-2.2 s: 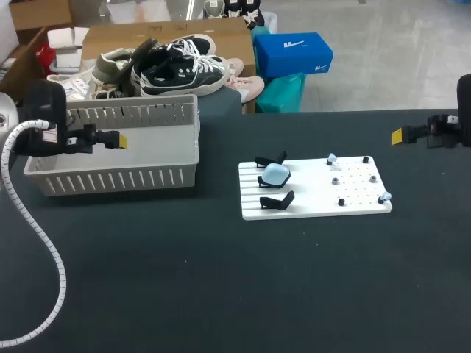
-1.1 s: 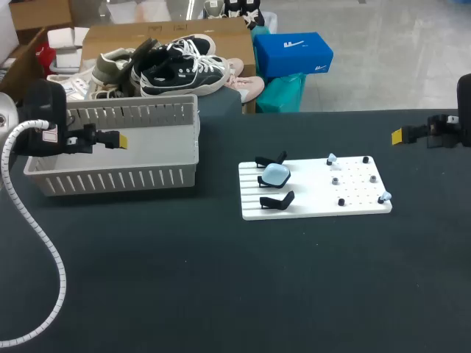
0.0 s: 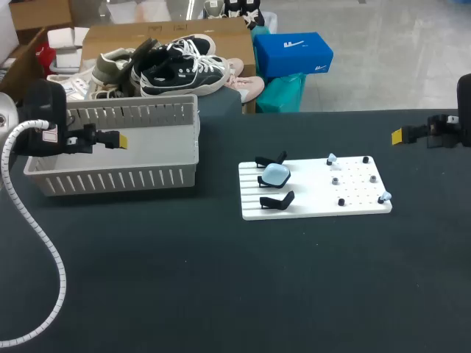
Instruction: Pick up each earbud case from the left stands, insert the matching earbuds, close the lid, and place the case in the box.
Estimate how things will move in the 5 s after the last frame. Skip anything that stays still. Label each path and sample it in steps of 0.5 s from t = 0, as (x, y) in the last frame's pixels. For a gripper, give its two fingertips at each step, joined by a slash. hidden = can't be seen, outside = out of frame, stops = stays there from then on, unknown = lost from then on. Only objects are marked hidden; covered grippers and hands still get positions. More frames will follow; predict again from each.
robot's left gripper: (91, 148)/(124, 144) (91, 148)/(124, 144) (91, 134)/(123, 136) (135, 122)/(157, 142) (194, 134)/(199, 168) (220, 134)/(225, 166) (240, 146)/(247, 178) (253, 152)/(258, 184) (264, 155)/(269, 186) (267, 157)/(273, 187) (270, 160)/(274, 186)

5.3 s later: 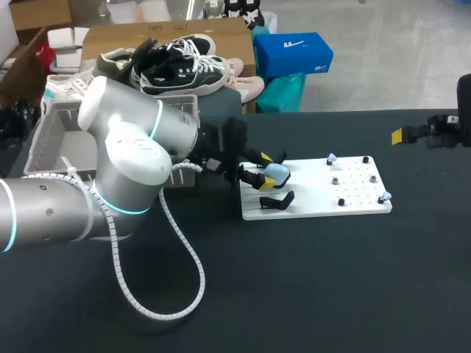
light blue earbud case: (275, 174) (275, 173) (274, 165) (280, 156) (296, 151) (312, 145) (320, 140) (316, 135) (313, 130) (308, 132) (304, 136)
robot's left gripper: (270, 164)/(274, 183) (272, 168)/(274, 180) (272, 170)/(273, 179) (275, 149)/(276, 158) (297, 132)/(299, 141) (312, 135)/(314, 144) (323, 147)/(324, 156) (324, 153)/(325, 162) (313, 132)/(314, 141) (313, 136)/(315, 146) (303, 139)/(304, 149)
robot's right gripper: (395, 139)/(427, 142) (395, 139)/(427, 142) (395, 139)/(427, 142) (395, 139)/(427, 142) (368, 151)/(400, 148) (344, 157)/(373, 152) (333, 153)/(361, 147) (335, 146)/(361, 140) (365, 152)/(393, 143) (387, 180)/(417, 172) (389, 188)/(420, 181)

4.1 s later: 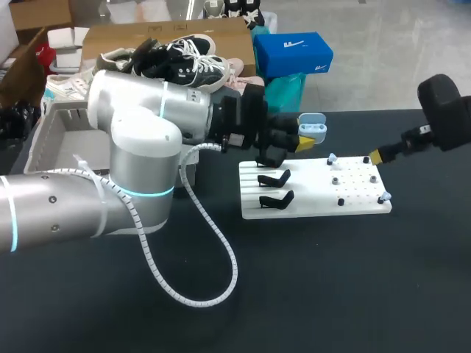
light blue earbud case: (312, 129) (307, 133) (304, 137) stops
robot's left gripper: (312, 132)/(313, 142) (312, 135)/(313, 145) (302, 141)/(303, 151) stops
robot's right gripper: (372, 158)/(401, 149) (389, 184)/(419, 176) (389, 189)/(420, 182) (384, 196)/(414, 183) (392, 204)/(423, 185) (382, 211)/(412, 190) (374, 205)/(402, 186) (384, 201)/(400, 190) (382, 202)/(396, 194) (382, 202)/(394, 195) (385, 200)/(390, 197)

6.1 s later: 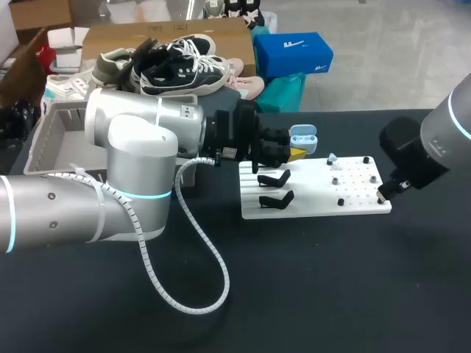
light blue earbud: hidden hidden hidden (355, 147) (326, 130) (314, 127) (307, 130) (308, 131) (307, 134) stops
robot's right gripper: (383, 195)/(388, 192) (384, 195)/(389, 192) (376, 178)/(383, 178) (352, 151)/(360, 154) (324, 128)/(331, 132) (314, 125)/(321, 128) (308, 129)/(315, 132) (308, 131)/(315, 134) (308, 133)/(314, 136) (307, 135)/(313, 138) (298, 135)/(316, 143)

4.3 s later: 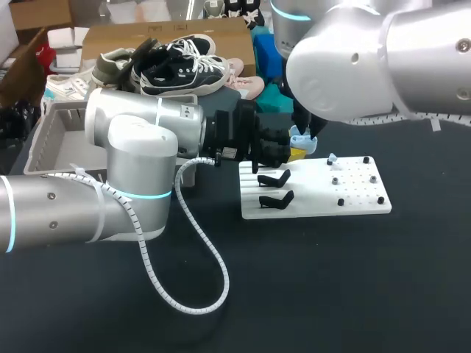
robot's right gripper: (307, 134)/(313, 137) (304, 135)/(314, 140) (301, 134)/(321, 142) (316, 141)/(364, 147) (342, 159)/(377, 160) (341, 160)/(365, 163) (328, 160)/(351, 164) (329, 162)/(347, 165) (328, 161)/(345, 164) (325, 159)/(341, 163) (327, 161)/(339, 164)

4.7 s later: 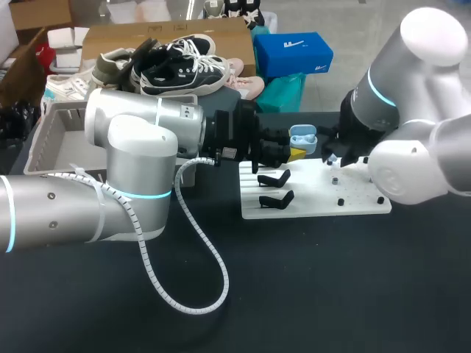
light blue earbud: (332, 158) (332, 159) (335, 158) (344, 156) hidden hidden hidden hidden hidden hidden hidden
robot's right gripper: (326, 160)/(341, 163) (327, 161)/(338, 164) (329, 160)/(336, 162) (341, 157)/(347, 158) (348, 166)/(355, 166) (329, 175)/(335, 173) (323, 146)/(328, 143) (310, 134)/(315, 131) (304, 133)/(309, 130) (302, 135)/(306, 132) (299, 137)/(303, 134)

